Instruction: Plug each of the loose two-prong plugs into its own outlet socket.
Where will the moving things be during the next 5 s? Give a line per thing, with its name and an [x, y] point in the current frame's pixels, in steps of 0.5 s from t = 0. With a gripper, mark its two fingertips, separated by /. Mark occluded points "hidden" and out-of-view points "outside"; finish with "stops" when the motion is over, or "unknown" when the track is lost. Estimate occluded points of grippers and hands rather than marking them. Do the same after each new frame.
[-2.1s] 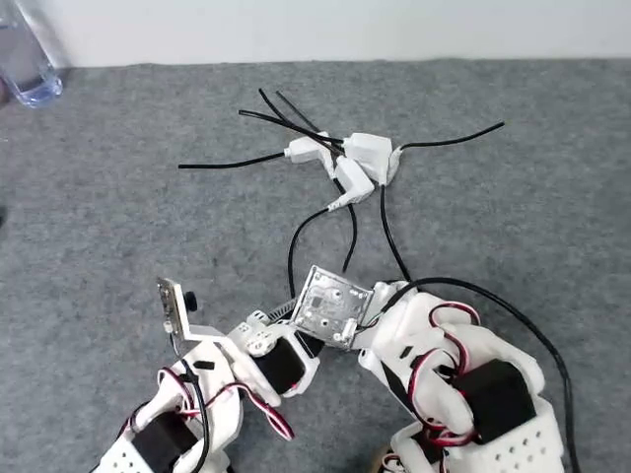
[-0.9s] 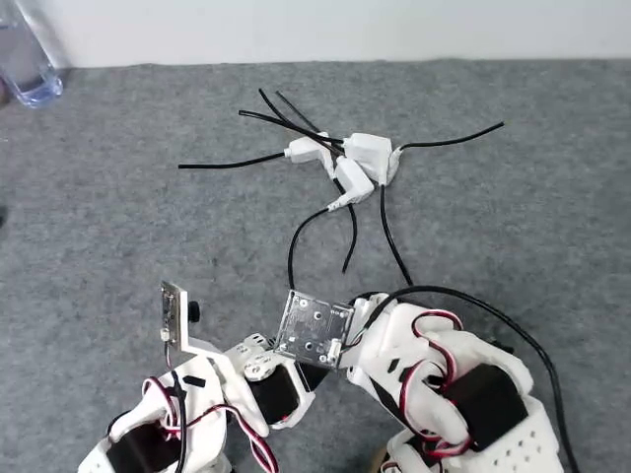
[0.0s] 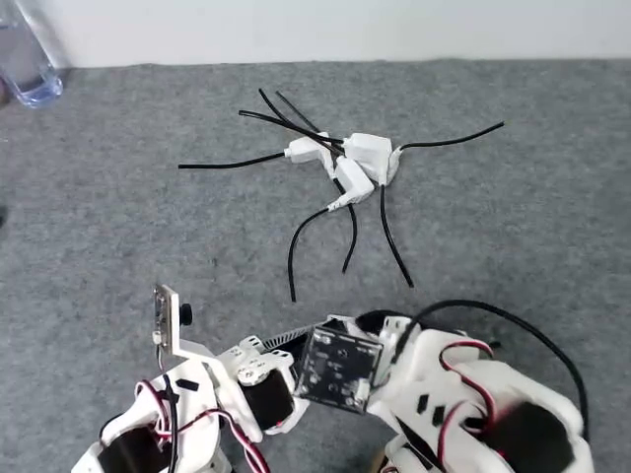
white two-prong plug with black cord: [346, 326] [349, 327] [353, 329] [371, 307] [357, 250] [339, 241] [336, 273] [334, 305] [335, 318] [339, 316] [333, 316]
left gripper: [333, 319]/[342, 328] [334, 318]/[343, 328] [334, 316]/[344, 325] [275, 279]/[286, 284] [152, 281]/[162, 282] [98, 302]/[105, 301] [99, 306]/[107, 306] [101, 311]/[109, 311] stops
right gripper: [346, 341]/[356, 319] [350, 341]/[358, 323] [353, 341]/[360, 324] [367, 319]/[379, 304] [355, 262]/[368, 247] [339, 252]/[351, 236] [336, 282]/[347, 267] [333, 312]/[344, 298] [334, 323]/[344, 310] [338, 322]/[348, 308] [332, 322]/[342, 308]

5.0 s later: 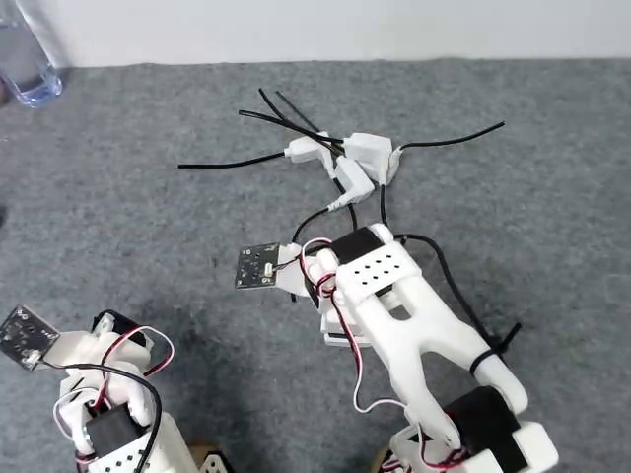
white two-prong plug with black cord: [333, 316] [328, 315] [323, 313] [324, 312] [330, 311] [327, 307] [324, 308] [324, 315] [326, 308] [323, 303] [324, 270]
white outlet socket with black cord: [349, 332] [347, 332] [344, 331] [344, 328] [345, 322] [341, 315] [338, 317] [338, 327] [342, 318] [343, 311] [344, 281]
right gripper: [332, 322]/[342, 308] [327, 320]/[337, 306] [322, 318]/[331, 304] [322, 317]/[333, 303] [327, 316]/[339, 302] [325, 311]/[337, 298] [322, 312]/[334, 299] [322, 319]/[334, 305] [324, 313]/[336, 300] [322, 307]/[334, 294] [323, 275]/[336, 261]

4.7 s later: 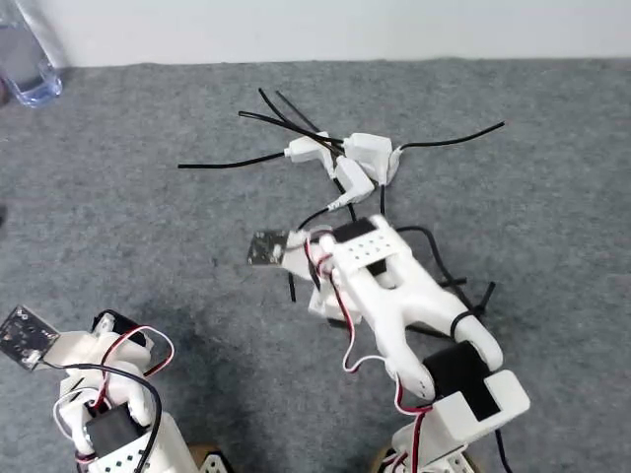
white two-prong plug with black cord: [320, 299] [326, 250] [332, 202] [338, 154] [349, 158] [341, 164] [326, 166] [310, 166] [293, 166] stops
white outlet socket with black cord: [341, 307] [346, 263] [350, 219] [355, 174] [363, 176] [357, 181] [342, 183] [326, 183] [310, 184] stops
left gripper: [102, 313]/[109, 312] [102, 313]/[109, 312] [102, 313]/[109, 312] [102, 313]/[109, 312] [102, 313]/[109, 312] [102, 313]/[109, 312] [100, 312]/[108, 311] [99, 311]/[107, 310] [98, 310]/[106, 309] [100, 294]/[108, 293] [134, 254]/[142, 254]
right gripper: [320, 304]/[332, 290] [325, 256]/[338, 242] [330, 208]/[343, 194] [335, 160]/[349, 147] [345, 164]/[360, 152] [338, 170]/[356, 155] [341, 168]/[363, 150] [346, 163]/[374, 145] [352, 159]/[384, 139] [351, 180]/[398, 154] [388, 227]/[467, 192]

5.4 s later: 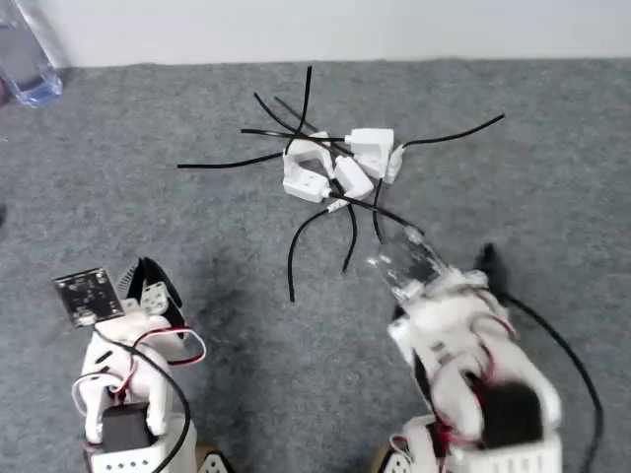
left gripper: [139, 258]/[147, 258] [153, 288]/[161, 288] [157, 305]/[165, 305] [165, 318]/[173, 318] stops
right gripper: [401, 275]/[490, 245] [422, 298]/[524, 275] [426, 327]/[511, 316] [449, 341]/[526, 342] [463, 350]/[527, 360] [454, 347]/[510, 359] [444, 343]/[501, 351] stops

